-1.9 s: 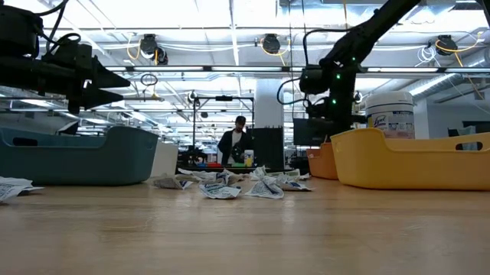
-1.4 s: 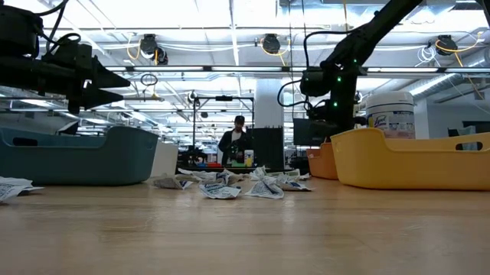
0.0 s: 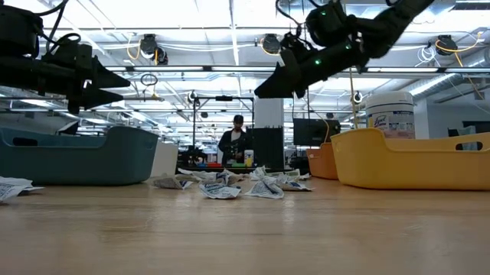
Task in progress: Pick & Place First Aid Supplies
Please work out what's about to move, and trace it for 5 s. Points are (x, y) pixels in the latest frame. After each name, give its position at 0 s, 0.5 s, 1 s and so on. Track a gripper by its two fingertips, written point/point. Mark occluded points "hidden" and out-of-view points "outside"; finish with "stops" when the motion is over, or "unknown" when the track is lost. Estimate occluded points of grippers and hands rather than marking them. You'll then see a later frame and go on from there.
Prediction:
robot's left gripper: (124, 98)/(131, 84) (127, 97)/(131, 78) (133, 98)/(139, 80) (164, 92)/(174, 82) (181, 102)/(191, 98) (191, 128)/(202, 124) (198, 154)/(209, 150) (202, 163)/(211, 160) (200, 165)/(210, 164) (199, 171)/(208, 172) (199, 171)/(209, 171)
robot's right gripper: (258, 88)/(261, 91) (256, 80)/(259, 84) (255, 71)/(258, 75) (263, 44)/(265, 50) (271, 28)/(271, 34) (276, 21)/(276, 27) (276, 20)/(276, 26) (276, 17)/(275, 23) (276, 21)/(275, 27) (278, 19)/(275, 25) (278, 17)/(276, 23)

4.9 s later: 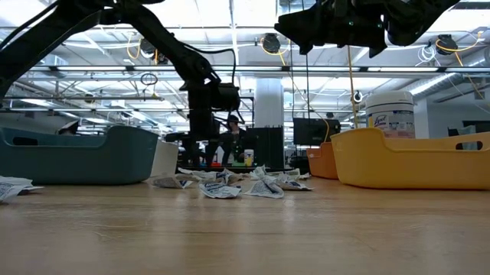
small tan bandage packet: hidden hidden hidden (210, 135) (223, 81) (243, 48) (258, 29) (259, 40) (267, 50) (274, 59) (290, 86)
robot's left gripper: (200, 171)/(209, 171) (194, 175)/(202, 176) (199, 174)/(199, 174) (211, 132)/(211, 132) (220, 81)/(220, 81) (254, 32)/(254, 32) (257, 32)/(257, 32) (259, 33)/(259, 33) (262, 29)/(262, 29) (257, 42)/(258, 36) (248, 57)/(254, 40)
robot's right gripper: (278, 17)/(276, 23) (278, 17)/(276, 22) (278, 12)/(276, 17) (276, 17)/(275, 24) (274, 24)/(275, 32) (266, 21)/(268, 29) (265, 18)/(265, 28) (265, 16)/(265, 25) (266, 28)/(266, 29) (272, 40)/(272, 41) (290, 83)/(290, 83)

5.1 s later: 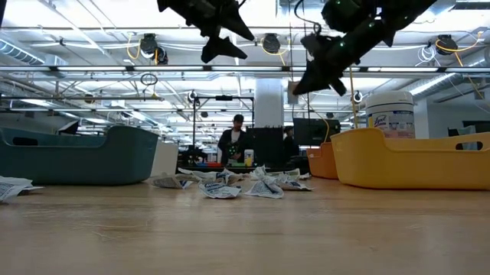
small tan bandage packet: (293, 92) (318, 121) (325, 135) hidden hidden hidden hidden hidden hidden hidden hidden
small tan bandage packet: (220, 176) (220, 176) (220, 176) (220, 176) (220, 176) (220, 176) (220, 176) (220, 176) (227, 143) (234, 110) (237, 85)
robot's left gripper: (247, 57)/(254, 40) (246, 58)/(253, 40) (242, 62)/(250, 44) (227, 77)/(237, 68) (211, 107)/(222, 105) (208, 149)/(221, 151) (213, 168)/(226, 171) (212, 181)/(220, 182) (206, 172)/(206, 172) (232, 115)/(232, 115) (240, 84)/(240, 84)
robot's right gripper: (294, 88)/(294, 88) (319, 112)/(319, 112) (330, 134)/(330, 134) (318, 129)/(327, 128) (297, 119)/(306, 122) (297, 119)/(305, 121) (291, 114)/(297, 119) (276, 95)/(280, 101) (274, 67)/(277, 73) (273, 60)/(276, 68) (270, 51)/(272, 61)

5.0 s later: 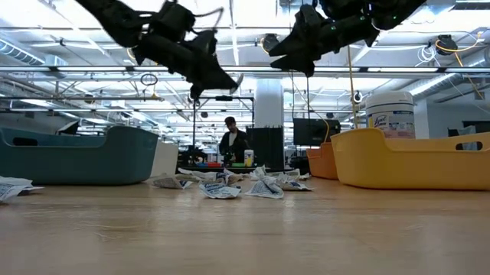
small tan bandage packet: (237, 85) (247, 53) (251, 47) (253, 55) (255, 63) (292, 93) (328, 125) hidden hidden hidden hidden
robot's left gripper: (240, 84)/(240, 84) (251, 54)/(251, 54) (254, 47)/(254, 47) (255, 46)/(255, 46) (252, 60)/(254, 56) (247, 76)/(252, 55) (246, 77)/(252, 55) (245, 79)/(250, 58) (245, 78)/(250, 57) stops
robot's right gripper: (270, 51)/(272, 61) (263, 39)/(264, 50) (256, 33)/(256, 45) (252, 32)/(252, 36) (254, 51)/(254, 51) (285, 96)/(285, 96) (324, 111)/(324, 111) (331, 132)/(331, 132) (321, 127)/(328, 124) (292, 126)/(296, 125) (280, 148)/(282, 149)

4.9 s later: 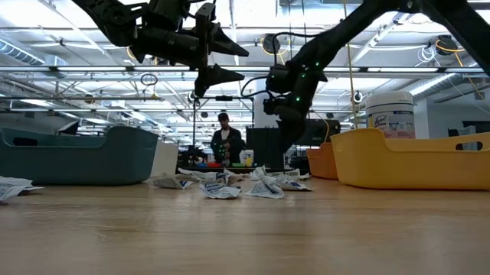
small tan bandage packet: hidden hidden hidden (276, 165) hidden hidden hidden hidden (309, 147) hidden hidden
robot's right gripper: (283, 147)/(285, 148) (277, 164)/(279, 163) (281, 169)/(282, 168) (283, 174)/(283, 174) (284, 135)/(284, 135) (275, 141)/(279, 141) (280, 172)/(284, 171) (283, 171)/(283, 170) (291, 143)/(291, 143) (325, 148)/(326, 148) (326, 148)/(333, 145)

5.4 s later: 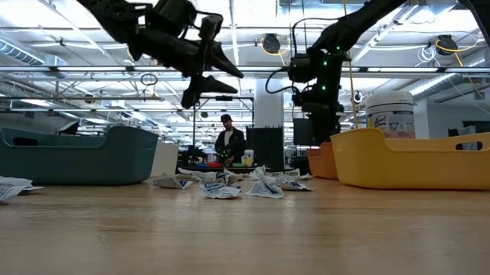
small tan bandage packet: (236, 179) (236, 179) (236, 179) (236, 179) (236, 179) (236, 177) (232, 145) (229, 132) (255, 100) (264, 86) (266, 78)
robot's left gripper: (240, 89)/(245, 75) (229, 104)/(238, 98) (243, 144)/(253, 141) (239, 175)/(250, 173) (234, 181)/(243, 180) (236, 178)/(236, 178) (232, 137)/(232, 137) (213, 133)/(213, 133) (250, 99)/(250, 99) (257, 85)/(257, 85) (257, 74)/(257, 74)
robot's right gripper: (320, 137)/(325, 134) (317, 136)/(322, 133) (320, 136)/(325, 133) (323, 137)/(328, 134) (314, 134)/(318, 136) (311, 134)/(314, 135) (310, 133)/(314, 134) (302, 130)/(304, 133) (275, 93)/(277, 100) (272, 67)/(271, 77) (268, 64)/(265, 72)

